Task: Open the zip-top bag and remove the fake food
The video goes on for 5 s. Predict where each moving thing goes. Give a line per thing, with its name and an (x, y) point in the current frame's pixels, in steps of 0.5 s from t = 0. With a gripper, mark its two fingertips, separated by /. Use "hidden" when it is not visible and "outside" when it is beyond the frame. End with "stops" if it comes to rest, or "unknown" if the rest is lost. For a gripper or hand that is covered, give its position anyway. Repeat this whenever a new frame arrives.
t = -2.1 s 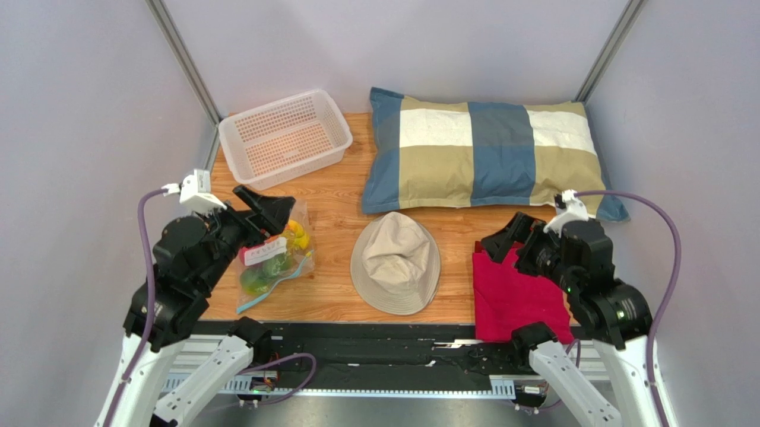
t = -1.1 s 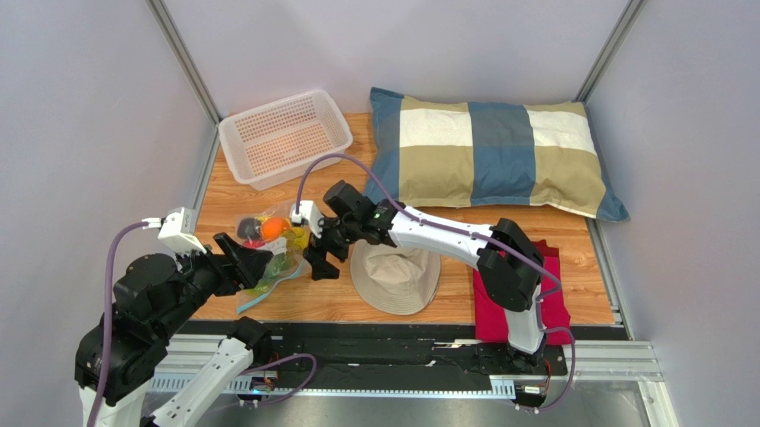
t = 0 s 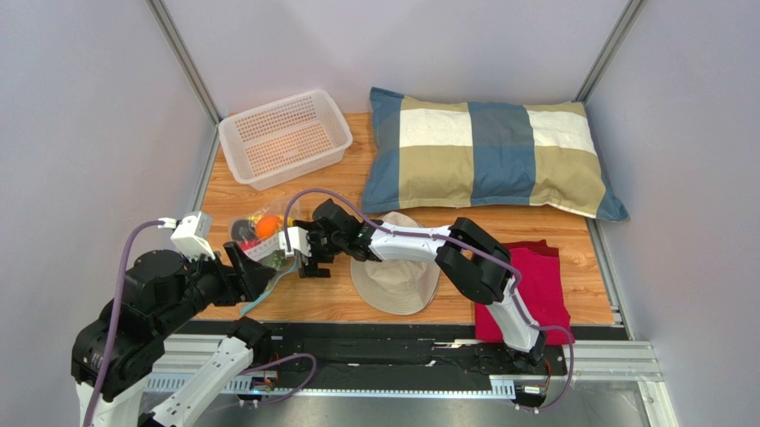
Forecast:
clear zip-top bag: (266, 248) (266, 248) (269, 249) (281, 253) (298, 259) (304, 259) (309, 261) (313, 264) (315, 264) stops
green and orange fake mango: hidden hidden (258, 280) (274, 273) (306, 260) (311, 255) (315, 255) (319, 255) stops
dark green fake avocado: (273, 261) (272, 261) (273, 264) (277, 270) (283, 279) (282, 280) (287, 283) (292, 286) (295, 287) (297, 288) (300, 282)
yellow fake banana: (283, 227) (283, 227) (288, 229) (302, 233) (322, 239) (327, 240) (331, 239) (334, 239) stops
red fake apple: (249, 249) (249, 250) hidden hidden (285, 261) (290, 264) (301, 272) (306, 274) (308, 275) stops
yellow fake lemon: hidden hidden hidden hidden (294, 283) (294, 282) (299, 286) (304, 288) stops
robot's left gripper: (250, 270)/(276, 267) (247, 275)/(273, 272) (253, 265)/(278, 260) (267, 258)/(297, 258) (298, 234)/(324, 241) (310, 234)/(310, 234) (313, 238)/(313, 238) (309, 218)/(318, 223) (319, 210)/(329, 216) (323, 213)/(323, 213) (321, 215)/(321, 215)
robot's right gripper: (305, 273)/(302, 241) (308, 266)/(305, 237) (309, 262)/(308, 255) (320, 238)/(320, 238) (323, 226)/(322, 226) (326, 234)/(324, 214) (317, 218)/(317, 213) (320, 223)/(320, 223) (320, 223)/(320, 223) (321, 226)/(320, 220) (320, 219)/(320, 219)

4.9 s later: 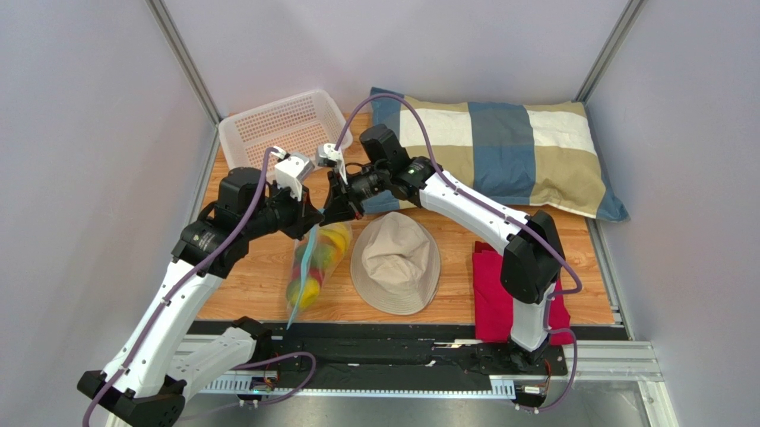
clear zip-top bag: (317, 264) (325, 236) (321, 235) (319, 241) (319, 242) (319, 243) (319, 244) (319, 244) (317, 235) (314, 241) (312, 246)
green and orange fake mango: (323, 255) (328, 235) (320, 234) (321, 241) (321, 243) (322, 245) (321, 247) (319, 246) (315, 233) (315, 237) (315, 241)
dark green fake avocado: (297, 288) (316, 240) (306, 235) (305, 240) stops
yellow fake banana: (337, 240) (346, 222) (335, 227) (334, 237) (334, 240) (335, 245) (334, 247) (331, 246) (326, 234) (323, 236) (337, 250)
red fake apple: (310, 275) (323, 261) (317, 270) (323, 276) (325, 276) (325, 278) (325, 278) (325, 278) (319, 266) (322, 272) (322, 272)
yellow fake lemon: (309, 289) (311, 264) (316, 255) (324, 260) (329, 260) (329, 262) (327, 262) (327, 263) (334, 253) stops
robot's left gripper: (323, 216)/(323, 216) (309, 246)/(309, 246) (309, 269)/(309, 269) (320, 269)/(320, 269) (326, 267)/(326, 267) (321, 266)/(323, 266) (281, 233)/(308, 221) (298, 223)/(314, 215) (289, 215)/(289, 215) (274, 236)/(275, 236) (306, 211)/(310, 210)
robot's right gripper: (319, 221)/(319, 221) (327, 185)/(327, 184) (318, 182)/(318, 182) (326, 174)/(345, 174) (320, 189)/(341, 191) (320, 220)/(323, 220) (320, 221)/(320, 221) (318, 220)/(318, 220) (338, 209)/(338, 209) (337, 209)/(337, 209) (325, 213)/(325, 213)

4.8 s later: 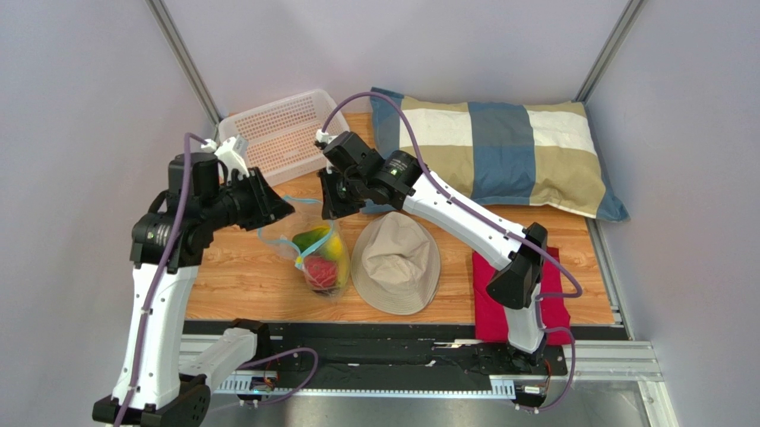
clear zip-top bag: (311, 246) (312, 248) (317, 253) (321, 254) (326, 251) (327, 249) (325, 254) (322, 260) stops
green and orange fake mango: (315, 241) (316, 241) (319, 245) hidden hidden (321, 242) hidden hidden (328, 249) (327, 251) (320, 256)
dark green fake avocado: (304, 243) (304, 244) hidden hidden hidden hidden hidden hidden (305, 272) stops
yellow fake banana: (336, 249) (338, 250) (342, 256) (344, 262) (348, 261) stops
red fake apple: (321, 273) (323, 272) (319, 270) (324, 269) (329, 264) (330, 260) (328, 269) (332, 280) (341, 277) stops
dark purple fake fruit: (327, 287) (329, 286) (328, 286) (329, 285) (332, 281) (332, 279) (332, 286) (336, 294) (343, 294) stops
robot's left gripper: (289, 209)/(294, 207) (305, 224)/(317, 219) (308, 250)/(331, 239) (318, 249)/(339, 238) (336, 239)/(355, 231) (346, 234)/(346, 234) (319, 250)/(336, 249) (314, 272)/(336, 272) (320, 275)/(333, 273) (315, 252)/(325, 251) (295, 251)/(323, 249)
robot's right gripper: (326, 214)/(326, 214) (324, 213)/(324, 213) (318, 220)/(318, 220) (323, 223)/(323, 223) (340, 222)/(341, 222) (348, 226)/(348, 226) (334, 229)/(334, 229) (331, 228)/(332, 228) (332, 232)/(332, 232) (337, 235)/(338, 235) (336, 236)/(336, 236)

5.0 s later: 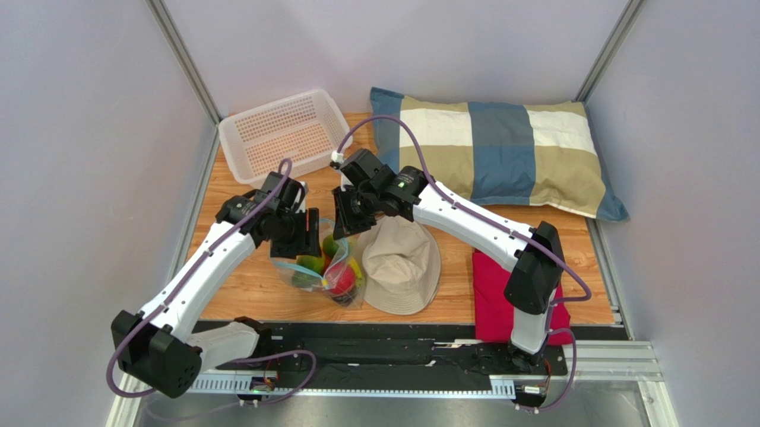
green and orange fake mango: (319, 256) (320, 255) (317, 254) (294, 185) (269, 148) (257, 153) (254, 160) stops
dark green fake avocado: (304, 278) (304, 278) hidden (331, 251) (331, 250) (333, 251) (334, 251) (334, 251) (334, 251) hidden hidden
yellow fake banana: (353, 262) (354, 264) (353, 263) (345, 256) (341, 253) (341, 250) (341, 249) (341, 249) (342, 249) (350, 255) (350, 252)
robot's left gripper: (297, 257)/(321, 255) (305, 268)/(328, 265) (308, 248)/(330, 245) (278, 187)/(297, 177) (249, 135)/(266, 123) (251, 160)/(266, 150) (243, 163)/(266, 149) (262, 148)/(279, 138) (336, 217)/(340, 217) (328, 244)/(345, 242) (329, 244)/(341, 243)
robot's right gripper: (336, 236)/(336, 236) (335, 236)/(335, 236) (339, 237)/(339, 237) (351, 235)/(351, 235) (346, 230)/(346, 230) (350, 222)/(350, 222) stops

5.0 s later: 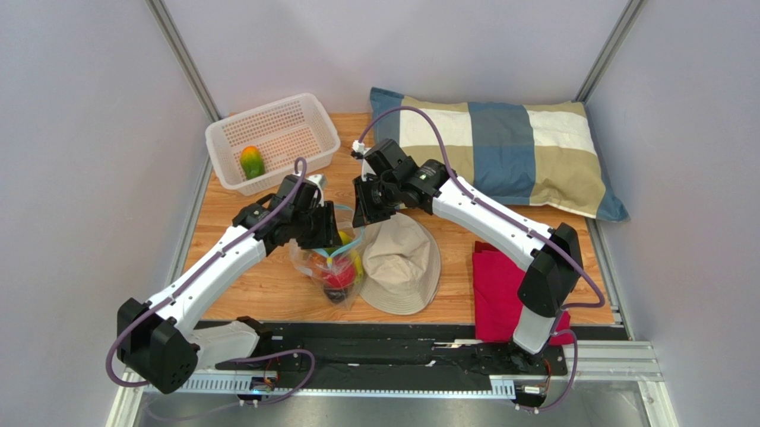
yellow fake banana: (350, 251) (351, 254) (351, 254) (351, 253) (344, 248) (337, 248) stops
robot's left gripper: (328, 244)/(342, 243) (317, 249)/(344, 246) (320, 243)/(347, 239) (320, 238)/(344, 236) (320, 240)/(342, 241) (310, 188)/(333, 186) (274, 150)/(295, 138) (263, 173)/(283, 162) (257, 174)/(280, 163) (259, 164)/(276, 155) (334, 222)/(337, 222)

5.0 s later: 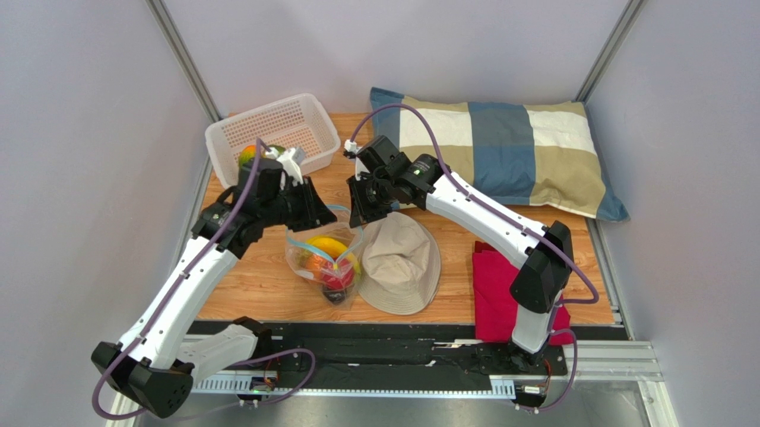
clear zip-top bag: (327, 253) (327, 255) (327, 258) (330, 261) (334, 263) (328, 264) (332, 264) (335, 266) (338, 267) (340, 266) (332, 265)
yellow fake banana: (336, 249) (344, 258) (346, 257) (347, 256) (347, 257) (342, 261) (350, 259) stops
red fake apple: (337, 275) (337, 278) (342, 280) (345, 282) (351, 283) (340, 286) (346, 286) (353, 282) (354, 283) (355, 282) (342, 282)
fake orange: (318, 263) (319, 264) hidden hidden hidden (318, 269) hidden (338, 253) (340, 252) (338, 248) (321, 249)
dark purple fake fruit: (335, 293) (335, 295) (337, 296) (338, 298) (336, 300) (327, 304) (339, 304) (349, 301) (353, 296) (355, 293) (353, 289)
robot's left gripper: (333, 217)/(335, 217) (335, 250)/(354, 248) (328, 264)/(353, 264) (330, 274)/(355, 274) (342, 280)/(362, 278) (339, 259)/(339, 259) (327, 274)/(352, 274) (332, 285)/(359, 284) (344, 286)/(369, 284) (347, 274)/(367, 270) (329, 272)/(351, 272)
robot's right gripper: (353, 224)/(353, 224) (351, 223)/(351, 223) (354, 228)/(354, 228) (355, 229)/(356, 229) (358, 230)/(358, 230) (360, 232)/(360, 232) (356, 230)/(356, 230) (340, 228)/(340, 228) (344, 242)/(344, 242) (343, 239)/(343, 239) (332, 240)/(333, 240)

